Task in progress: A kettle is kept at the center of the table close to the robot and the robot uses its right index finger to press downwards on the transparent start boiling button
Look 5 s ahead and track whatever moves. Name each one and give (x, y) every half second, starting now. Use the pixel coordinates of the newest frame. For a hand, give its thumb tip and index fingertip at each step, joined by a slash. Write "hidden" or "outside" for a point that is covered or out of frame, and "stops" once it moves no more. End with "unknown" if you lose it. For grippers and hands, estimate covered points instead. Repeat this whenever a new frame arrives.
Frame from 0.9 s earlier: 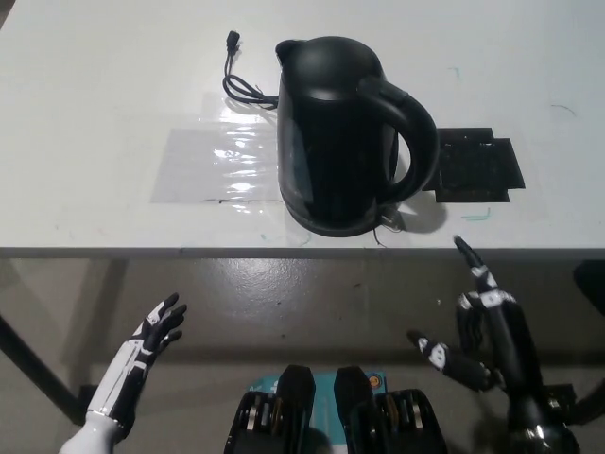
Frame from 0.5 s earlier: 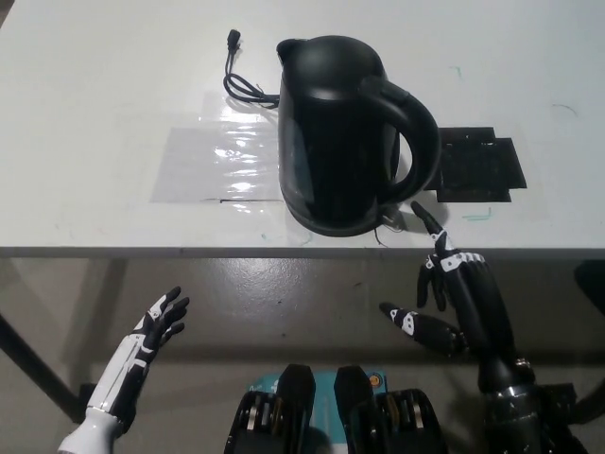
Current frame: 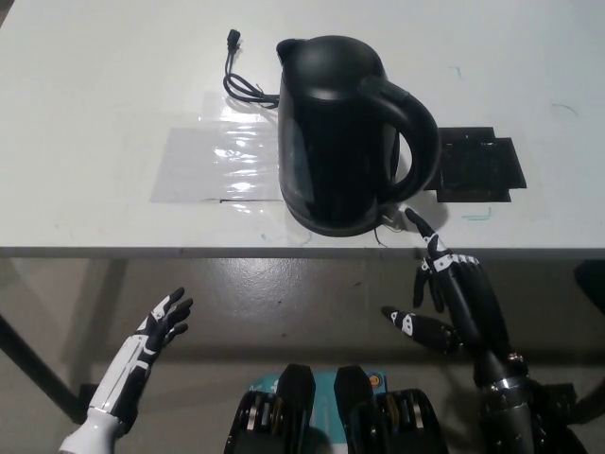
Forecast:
left robot hand: (186, 326)/(182, 289) (187, 325)/(183, 288) (187, 324)/(183, 287) (187, 323)/(183, 287) (187, 323)/(183, 286) (188, 319)/(183, 282) (188, 316)/(184, 279) (188, 312)/(184, 275) stops
right robot hand: (383, 309)/(406, 210) (384, 307)/(402, 210) (381, 304)/(396, 209) (381, 305)/(391, 209) (379, 305)/(389, 209) (383, 304)/(389, 208) (383, 301)/(390, 207) (381, 299)/(387, 206) (382, 299)/(385, 206) (380, 300)/(388, 206) (376, 313)/(397, 214)

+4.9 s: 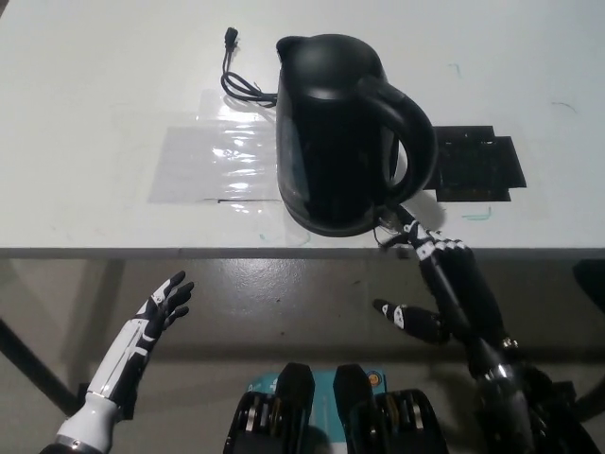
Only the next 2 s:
right robot hand: (374, 303)/(396, 208) (384, 352)/(400, 238) (425, 378)/(457, 273) (444, 385)/(490, 287) (436, 391)/(482, 294)

